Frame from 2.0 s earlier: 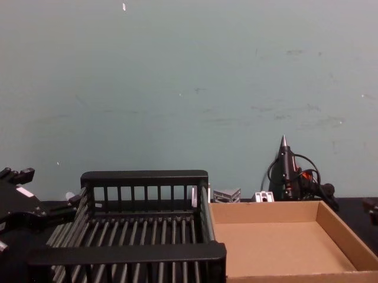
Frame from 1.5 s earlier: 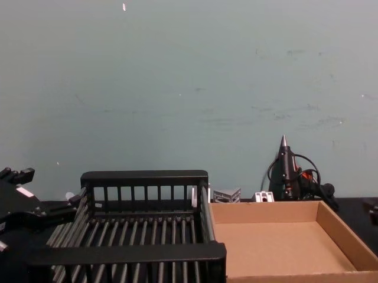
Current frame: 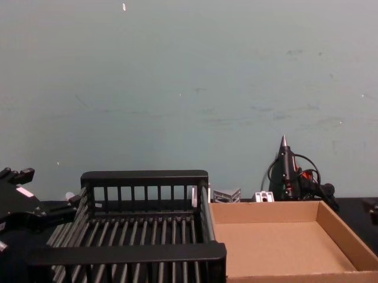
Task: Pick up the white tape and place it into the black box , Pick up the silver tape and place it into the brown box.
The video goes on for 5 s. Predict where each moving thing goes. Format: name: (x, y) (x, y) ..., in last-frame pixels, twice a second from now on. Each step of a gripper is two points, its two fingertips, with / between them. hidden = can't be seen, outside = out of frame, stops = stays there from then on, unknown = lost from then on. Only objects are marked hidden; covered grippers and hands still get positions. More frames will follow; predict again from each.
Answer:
right gripper: (365, 205)/(377, 182) (367, 199)/(377, 176) (373, 208)/(377, 184) outside outside outside outside outside outside outside outside

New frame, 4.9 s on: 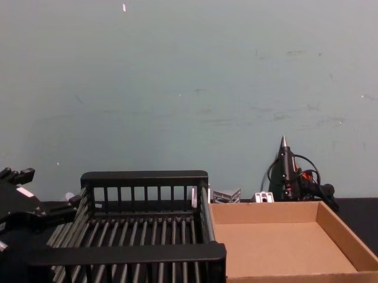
white tape roll: hidden hidden hidden hidden hidden (293, 169) (233, 150) (168, 156) (151, 190) (155, 223) (159, 245)
right gripper: outside outside outside outside outside (311, 153)/(317, 147) (250, 133)/(256, 128) (186, 139)/(192, 134) (167, 168)/(174, 162) (165, 176)/(175, 167) (160, 183)/(178, 168)

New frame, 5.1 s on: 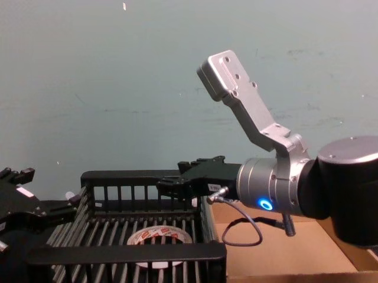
right gripper: (158, 185)/(180, 167) (148, 186)/(188, 163) (153, 187)/(191, 160) (207, 182)/(247, 159) (260, 177)/(302, 157) (274, 249)/(315, 219) (291, 281)/(323, 266) (307, 282)/(329, 282) outside outside outside

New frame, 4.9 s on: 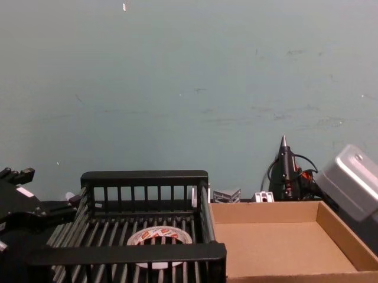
silver tape roll: hidden hidden hidden hidden hidden hidden (255, 281) (260, 218) (264, 176) (263, 210) (267, 227)
right gripper: outside outside outside outside outside outside (263, 266)/(273, 255) (269, 204)/(277, 197) (273, 162)/(280, 158) (270, 198)/(277, 194) (272, 213)/(281, 208)

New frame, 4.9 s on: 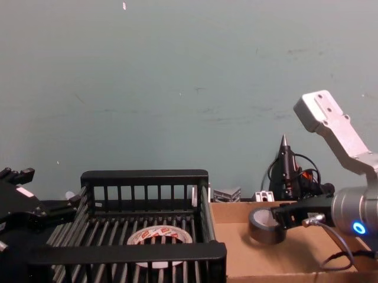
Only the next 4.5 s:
silver tape roll: (268, 226) (267, 233) (267, 237) stops
right gripper: (273, 213)/(280, 209) (267, 214)/(285, 207) (261, 216)/(292, 203) (256, 217)/(298, 199) (263, 197)/(305, 183) (295, 167)/(344, 155) (310, 187)/(357, 165) (311, 191)/(357, 166) stops

